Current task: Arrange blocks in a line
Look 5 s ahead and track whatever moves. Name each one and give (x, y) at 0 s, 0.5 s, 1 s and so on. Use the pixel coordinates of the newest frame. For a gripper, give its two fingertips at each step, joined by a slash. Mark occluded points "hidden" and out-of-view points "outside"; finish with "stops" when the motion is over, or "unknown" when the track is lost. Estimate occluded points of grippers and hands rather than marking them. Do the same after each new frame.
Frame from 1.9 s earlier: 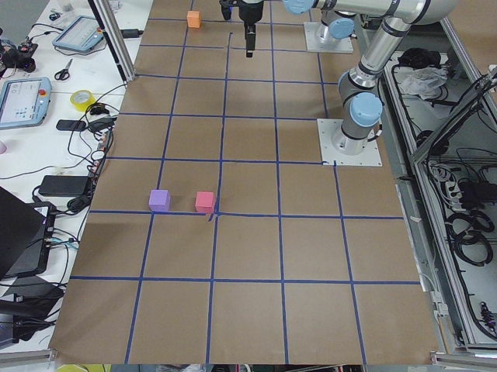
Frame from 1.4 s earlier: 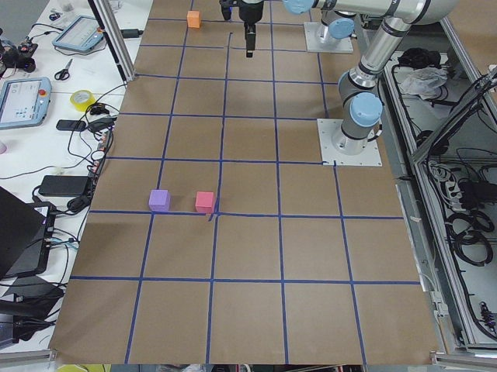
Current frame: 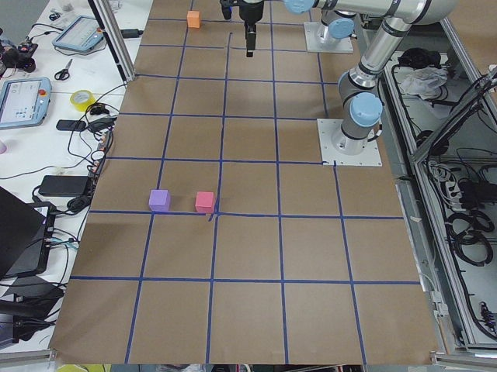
orange block: (193, 19) (193, 19) (193, 19) (193, 19) (193, 19) (193, 19) (194, 19) (194, 18) (195, 17) (195, 27) (195, 49)
robot's right gripper: outside outside outside outside (207, 11)/(206, 2) (200, 18)/(199, 9) (197, 22)/(196, 13) (194, 24)/(193, 16) (193, 20)/(193, 15) (194, 27)/(194, 21) (196, 52)/(196, 46)

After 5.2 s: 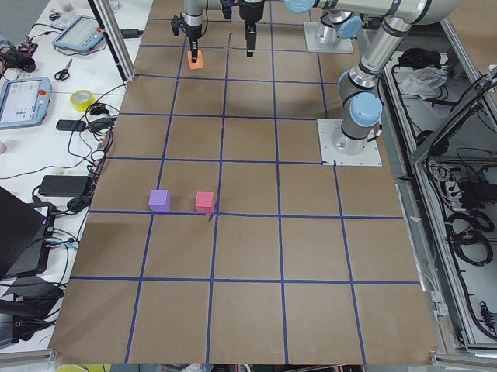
orange block: (196, 60) (198, 67) (199, 75) (200, 79) stops
robot's left gripper: (250, 57)/(248, 41) (250, 57)/(248, 41) (250, 57)/(248, 41) (250, 57)/(248, 41) (250, 57)/(248, 41) (245, 60)/(243, 44) (213, 69)/(212, 53) (196, 70)/(197, 55) (198, 79)/(199, 65) (200, 82)/(201, 69) (201, 83)/(202, 70)
robot's right gripper: (195, 61)/(195, 55) (196, 75)/(196, 69) (199, 82)/(198, 75) (199, 81)/(198, 72) (199, 63)/(199, 52) (210, 18)/(211, 8) outside (243, 1)/outside outside outside outside

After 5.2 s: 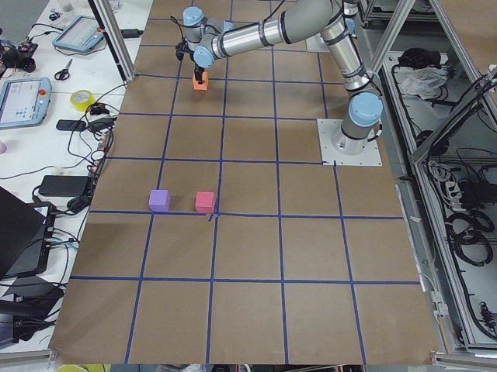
orange block: (200, 81) (200, 81) (198, 91) (195, 102) (191, 114) (198, 161) (189, 182) (177, 191) (180, 198) stops
robot's left gripper: (201, 84)/(202, 72) (200, 83)/(201, 76) (196, 79)/(197, 73) (190, 93)/(191, 87) (193, 130)/(194, 122) (198, 171)/(200, 162) (183, 187)/(185, 177) (176, 196)/(178, 186) (179, 201)/(181, 191) (180, 204)/(181, 194) (180, 205)/(182, 196)

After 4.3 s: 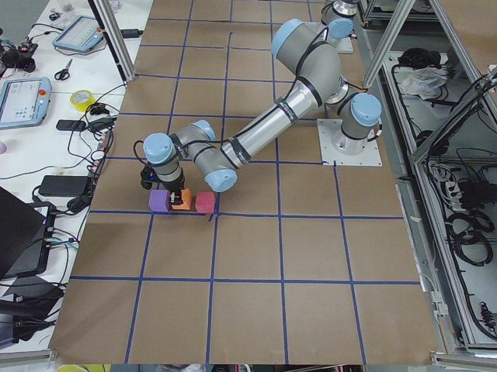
robot's left gripper: (180, 202)/(182, 192) (179, 205)/(181, 196) (181, 205)/(183, 195) (179, 207)/(181, 197) (180, 210)/(183, 189) (188, 193)/(192, 171) (210, 160)/(213, 138) (224, 122)/(226, 101) (219, 73)/(218, 58) (223, 54)/(224, 40) (223, 53)/(224, 39)

